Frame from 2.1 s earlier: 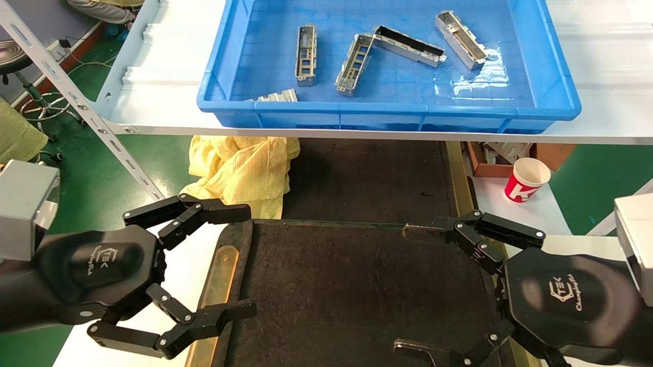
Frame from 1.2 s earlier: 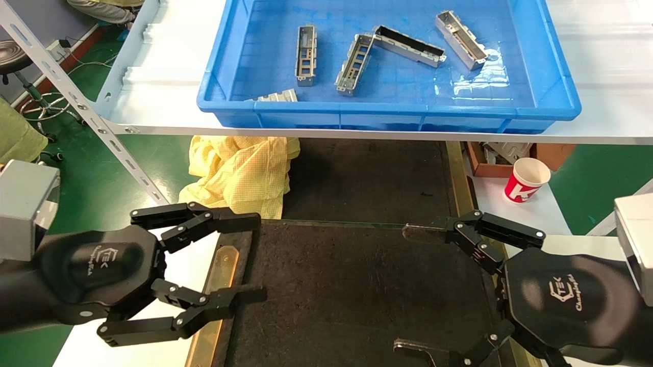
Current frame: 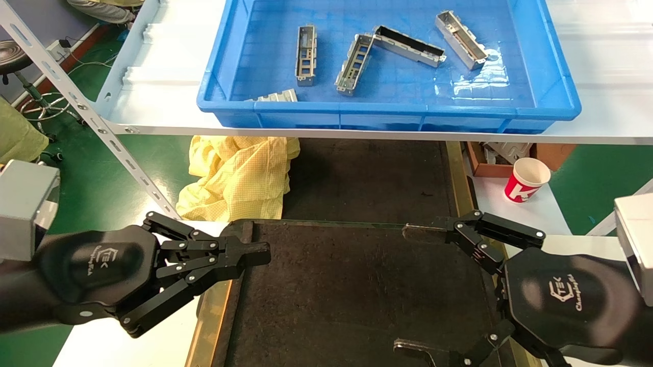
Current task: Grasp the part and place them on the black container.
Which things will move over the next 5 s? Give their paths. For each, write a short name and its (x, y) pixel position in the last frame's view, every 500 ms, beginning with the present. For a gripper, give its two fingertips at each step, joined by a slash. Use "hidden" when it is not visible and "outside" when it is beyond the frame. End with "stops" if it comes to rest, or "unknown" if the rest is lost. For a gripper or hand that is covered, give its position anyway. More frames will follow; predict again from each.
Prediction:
gray rectangular metal part: (354, 64) (354, 64) (354, 64) (354, 64) (354, 64) (354, 64) (354, 64) (353, 64) (354, 67) (358, 54) (371, 51)
left gripper: (269, 250)/(270, 257) (269, 250)/(270, 257) (270, 246)/(271, 260) (264, 234)/(266, 277) (257, 222)/(261, 293) (252, 213)/(257, 307) stops
right gripper: (403, 232)/(394, 348) (403, 232)/(394, 348) (414, 97)/(385, 171) (386, 84)/(366, 133) (358, 71)/(347, 96) (336, 61)/(331, 66) (335, 65)/(329, 68) (335, 65)/(329, 67) (336, 64)/(332, 66) (340, 47)/(336, 51) (352, 43)/(347, 49)

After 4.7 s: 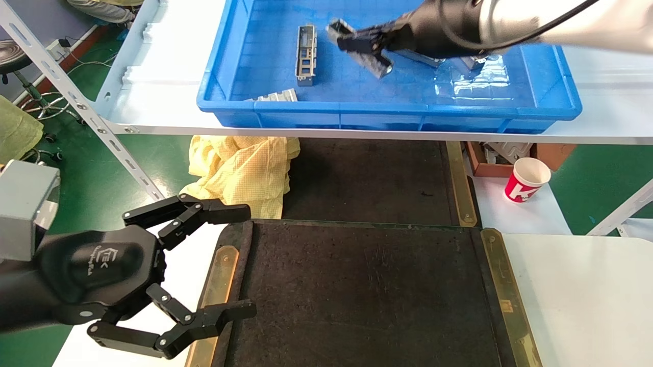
gray rectangular metal part: (359, 49) (380, 52) (410, 143) (360, 196) (310, 248) (293, 267) (281, 271) (280, 267) (282, 261) (279, 265) (277, 269)
right gripper: (342, 41)/(338, 45) (358, 45)/(353, 52) (397, 131)/(394, 149) (348, 183)/(345, 204) (299, 236)/(296, 259) (282, 257)/(278, 277) (271, 261)/(265, 280) (271, 257)/(264, 276) (273, 251)/(266, 270) (272, 255)/(265, 275) (271, 259)/(263, 279)

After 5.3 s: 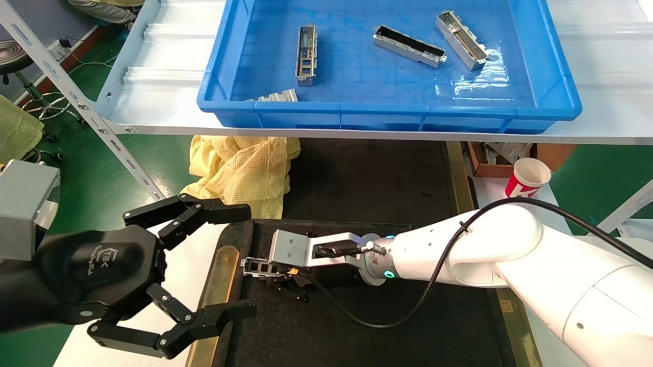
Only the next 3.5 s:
right gripper: (271, 259)/(264, 279) (269, 243)/(258, 281) (273, 229)/(265, 282) (277, 226)/(267, 284) (294, 218)/(280, 282) (326, 211)/(306, 287) (359, 222)/(344, 315) (393, 232)/(382, 343)

